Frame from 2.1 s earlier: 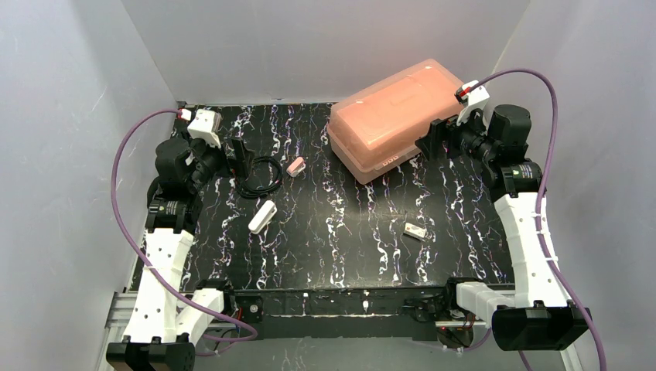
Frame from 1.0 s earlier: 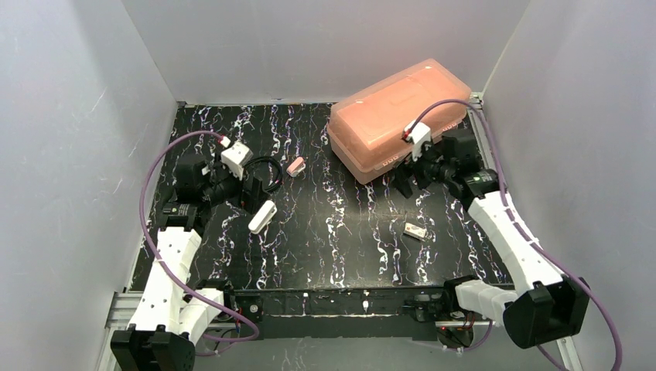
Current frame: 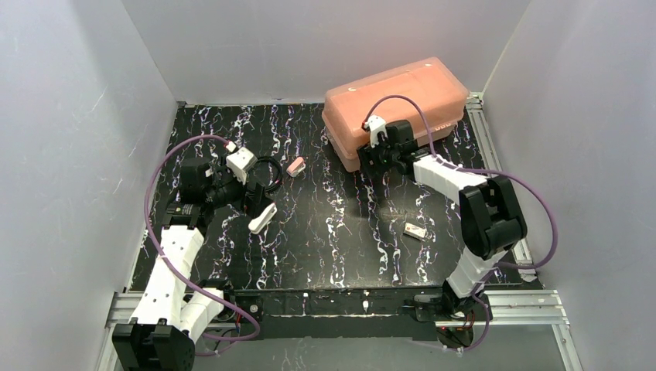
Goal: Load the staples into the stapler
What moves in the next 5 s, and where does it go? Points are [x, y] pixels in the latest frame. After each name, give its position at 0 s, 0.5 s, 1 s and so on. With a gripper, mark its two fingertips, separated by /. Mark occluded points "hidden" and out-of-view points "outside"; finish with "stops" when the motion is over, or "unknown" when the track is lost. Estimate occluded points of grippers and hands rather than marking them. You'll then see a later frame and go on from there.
small white staple box: [415, 232] [415, 232] [415, 232] hidden hidden [352, 229] [352, 228] [352, 228] [352, 228] [352, 225] [353, 221]
robot's left gripper: [251, 183]/[273, 199] [252, 181]/[274, 197] [255, 179]/[275, 195] [255, 179]/[276, 195] [256, 176]/[277, 191] [259, 179]/[280, 193] [307, 199]/[317, 220] [344, 216]/[345, 237] [350, 222]/[350, 234] [351, 221]/[352, 227] [351, 221]/[352, 226]
robot's right gripper: [361, 168]/[378, 158] [367, 180]/[384, 161] [405, 233]/[415, 209] [414, 241]/[419, 228] [377, 235]/[378, 227] [353, 239]/[355, 215] [376, 217]/[387, 203] [377, 222]/[385, 217] [373, 226]/[379, 223] [368, 222]/[374, 221] [364, 219]/[367, 219]

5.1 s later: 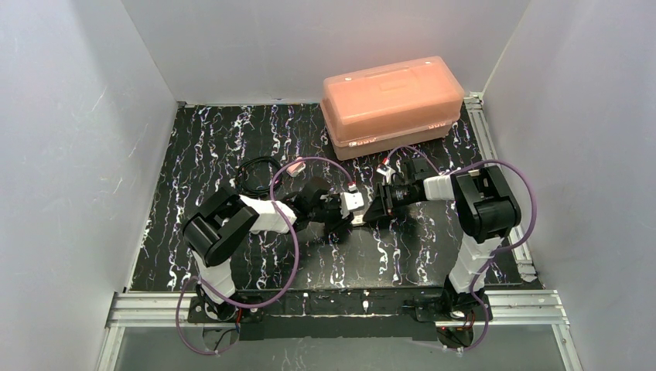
white stapler: hidden hidden hidden hidden [262, 216] [262, 216] [262, 216] [262, 216] [262, 216] [268, 215] [301, 207]
robot's left gripper: [351, 220]/[352, 226] [351, 220]/[352, 225] [351, 219]/[353, 225] [351, 218]/[353, 226] [351, 219]/[352, 226] [350, 219]/[352, 226] [344, 211]/[349, 231] [292, 198]/[305, 218] [261, 202]/[279, 217] [269, 209]/[274, 213] [300, 191]/[303, 195]
robot's right gripper: [363, 219]/[366, 219] [363, 219]/[365, 219] [361, 219]/[363, 219] [363, 218]/[363, 218] [371, 218]/[371, 218] [380, 218]/[380, 218] [380, 210]/[388, 210] [389, 196]/[400, 191] [389, 195]/[400, 188] [389, 196]/[399, 189] [355, 197]/[362, 178]

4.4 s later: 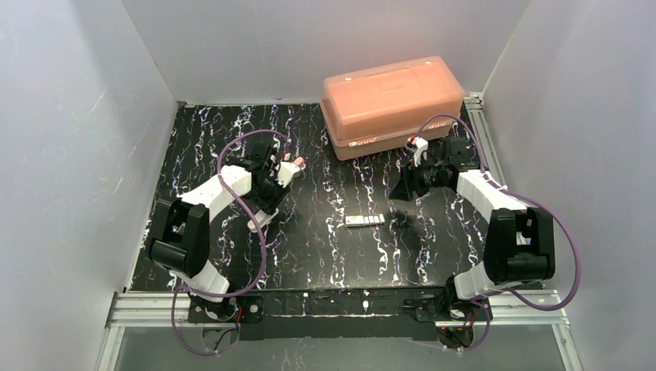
white stapler: [263, 216] [297, 208] [326, 201] [329, 198] [331, 194] [332, 183] [332, 181] [324, 188] [309, 201] [289, 217] [284, 215]
robot's left gripper: [268, 209]/[273, 213] [296, 195]/[299, 199] [332, 190]/[333, 195] [337, 186]/[338, 191] [334, 183]/[335, 188] [309, 177]/[311, 182] [307, 183]/[309, 187] [302, 166]/[310, 182] [287, 152]/[302, 168] [264, 139]/[284, 152] [264, 142]/[283, 155]
robot's right gripper: [389, 195]/[400, 189] [361, 196]/[368, 179] [342, 197]/[343, 173] [340, 200]/[341, 185] [344, 195]/[345, 188] [355, 180]/[357, 174] [358, 178]/[359, 173] [355, 181]/[358, 176] [328, 197]/[330, 191] [301, 213]/[303, 206] [298, 212]/[300, 205]

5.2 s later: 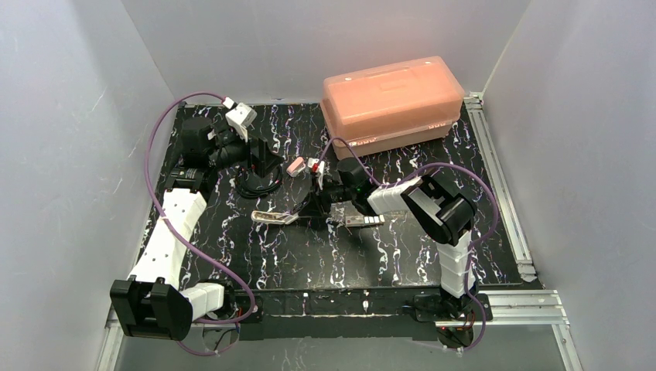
small pink stapler: [295, 166] [295, 166] [295, 166] [295, 166] [295, 166] [296, 166] [300, 166] [310, 166] [325, 179] [331, 183] [338, 183]
robot's left gripper: [264, 144]/[283, 157] [264, 145]/[283, 159] [264, 148]/[283, 162] [269, 154]/[287, 167] [288, 150]/[304, 162] [293, 161]/[302, 168] [301, 165]/[304, 167] [312, 158]/[313, 161] [328, 177]/[329, 179] [335, 180]/[336, 183] [330, 172]/[331, 175]
robot's right gripper: [298, 213]/[300, 206] [299, 218]/[301, 210] [300, 222]/[303, 211] [317, 211]/[323, 194] [344, 202]/[352, 185] [354, 207]/[362, 191] [353, 207]/[361, 191] [343, 188]/[350, 166] [337, 196]/[339, 172] [335, 196]/[335, 185] [347, 188]/[348, 180]

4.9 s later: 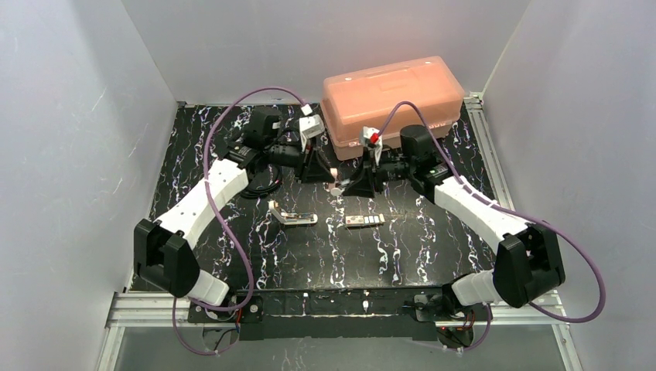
small pink stapler: [337, 184] [346, 172] [340, 184] [330, 201] [333, 202] stops
robot's left gripper: [333, 175]/[334, 178] [323, 172]/[324, 176] [300, 158]/[312, 178] [296, 163]/[308, 184] [296, 165]/[307, 187] [295, 167]/[307, 188] stops
robot's right gripper: [343, 191]/[344, 183] [353, 180]/[354, 172] [352, 187]/[355, 180] [338, 206]/[340, 199] [340, 208]/[342, 199] [348, 208]/[353, 193] [363, 204]/[371, 194] [370, 218]/[377, 211] [370, 222]/[375, 217] stops

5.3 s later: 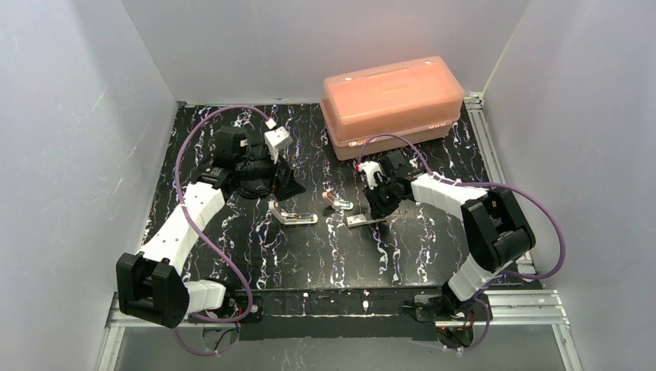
robot's left gripper: [292, 169]/[306, 188] [293, 169]/[306, 188] [293, 170]/[307, 189] [293, 170]/[307, 189] [293, 170]/[307, 189] [294, 168]/[307, 188] [292, 162]/[307, 181] [271, 145]/[292, 158] [270, 148]/[291, 161] stops
robot's right gripper: [373, 217]/[376, 214] [373, 214]/[379, 210] [373, 215]/[379, 211] [374, 214]/[378, 211] [374, 214]/[378, 211] [375, 211]/[377, 209] [361, 212]/[363, 210] [340, 239]/[343, 229] [338, 239]/[341, 226] [348, 248]/[348, 236] [349, 250]/[348, 240]

